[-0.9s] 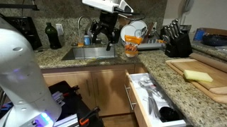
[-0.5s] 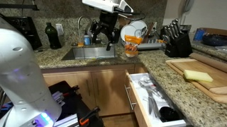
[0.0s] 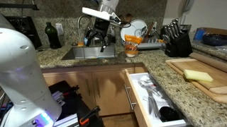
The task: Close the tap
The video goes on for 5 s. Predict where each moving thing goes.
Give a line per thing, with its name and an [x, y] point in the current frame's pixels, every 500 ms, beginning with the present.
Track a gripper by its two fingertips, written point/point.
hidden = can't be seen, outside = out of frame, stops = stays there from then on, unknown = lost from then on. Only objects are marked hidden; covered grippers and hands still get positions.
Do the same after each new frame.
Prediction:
gripper: [102, 52]/[89, 47] [99, 51]/[88, 50] [102, 47]/[91, 47] [103, 47]/[92, 47] [101, 44]/[93, 45] [102, 43]/[94, 45] [102, 40]/[94, 42] [103, 38]/[96, 40] [105, 41]/[98, 42] stops

